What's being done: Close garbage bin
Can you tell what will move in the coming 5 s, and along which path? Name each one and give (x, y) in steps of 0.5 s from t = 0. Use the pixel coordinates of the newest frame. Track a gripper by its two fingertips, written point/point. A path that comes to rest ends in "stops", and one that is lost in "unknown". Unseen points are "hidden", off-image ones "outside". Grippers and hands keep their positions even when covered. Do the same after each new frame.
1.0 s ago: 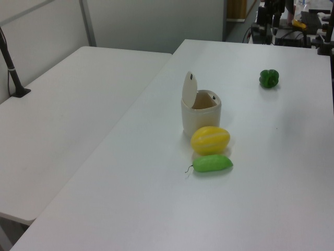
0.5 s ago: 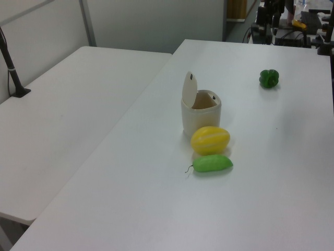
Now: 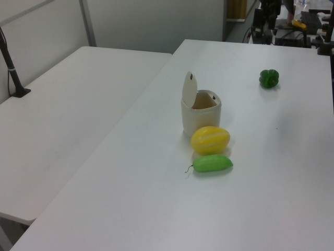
white garbage bin lid: (189, 90) (189, 90) (189, 90) (189, 90) (189, 90) (189, 90) (191, 90) (196, 94) (200, 98) stops
gripper: (271, 30)/(259, 38) (257, 34)/(255, 37) (245, 35)/(245, 36) (222, 49)/(222, 49) (193, 54)/(193, 54) (179, 71)/(180, 72) (187, 77)/(188, 78) (194, 84)/(194, 84) (206, 89)/(206, 90) (209, 93)/(210, 94) (209, 94)/(210, 95)

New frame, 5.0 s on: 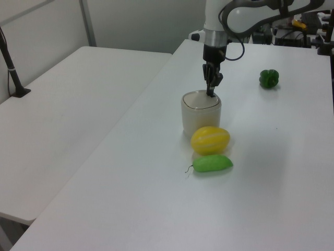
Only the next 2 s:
gripper: (209, 94)/(210, 95) (209, 95)/(210, 95) (208, 86)/(209, 87) (233, 57)/(233, 58) (257, 41)/(252, 46)

